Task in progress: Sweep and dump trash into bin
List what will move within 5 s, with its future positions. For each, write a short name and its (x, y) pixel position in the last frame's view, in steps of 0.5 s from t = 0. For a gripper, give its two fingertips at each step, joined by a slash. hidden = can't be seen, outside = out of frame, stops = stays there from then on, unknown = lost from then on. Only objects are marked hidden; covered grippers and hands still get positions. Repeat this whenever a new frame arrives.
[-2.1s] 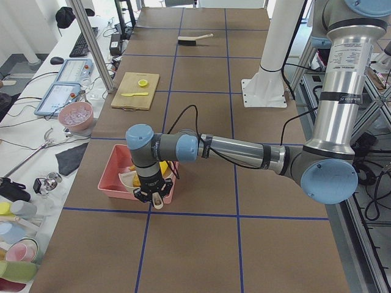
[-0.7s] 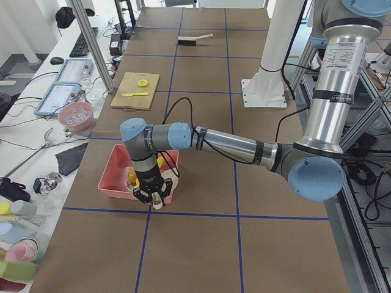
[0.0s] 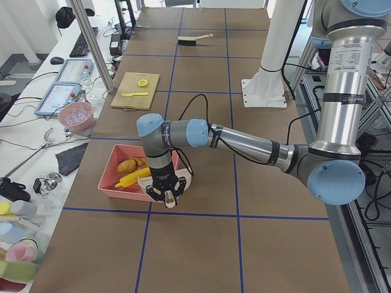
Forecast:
beige dustpan: (165, 183) (162, 179) (153, 170) (132, 151) (125, 131) (147, 118) (168, 105) (183, 100) (189, 104) (193, 108) (197, 112)
robot's left gripper: (167, 206)/(175, 204) (169, 205)/(177, 203) (161, 196)/(169, 193) (151, 173)/(158, 169) (149, 149)/(155, 145) (158, 124)/(164, 121) (173, 116)/(179, 114) (185, 116)/(191, 115) (189, 121)/(195, 120) (193, 127)/(198, 127) (196, 130)/(202, 130)

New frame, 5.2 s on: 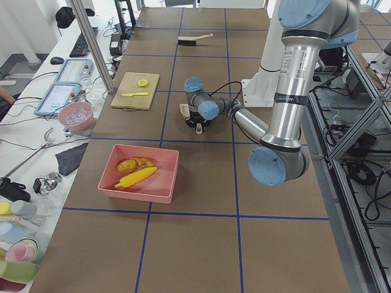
robot's left gripper: (197, 131)/(203, 131) (198, 132)/(204, 131) (199, 133)/(204, 133) (199, 133)/(205, 133) (195, 132)/(209, 131) (195, 130)/(211, 129) (189, 127)/(206, 126) (169, 133)/(187, 127) (154, 157)/(171, 144) (156, 206)/(166, 183) (164, 235)/(169, 209)

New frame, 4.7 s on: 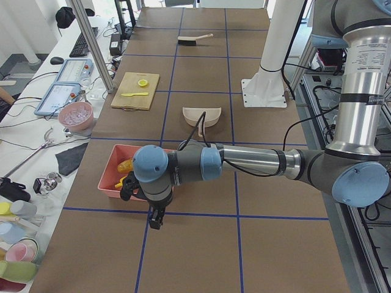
robot's left gripper: (160, 222)/(168, 198) (162, 234)/(166, 209) (159, 224)/(161, 200) (159, 212)/(160, 190) (166, 216)/(167, 194) (173, 220)/(173, 197) (174, 220)/(174, 197) (173, 218)/(174, 196) (172, 215)/(173, 192) (173, 211)/(175, 189) (174, 212)/(176, 190)

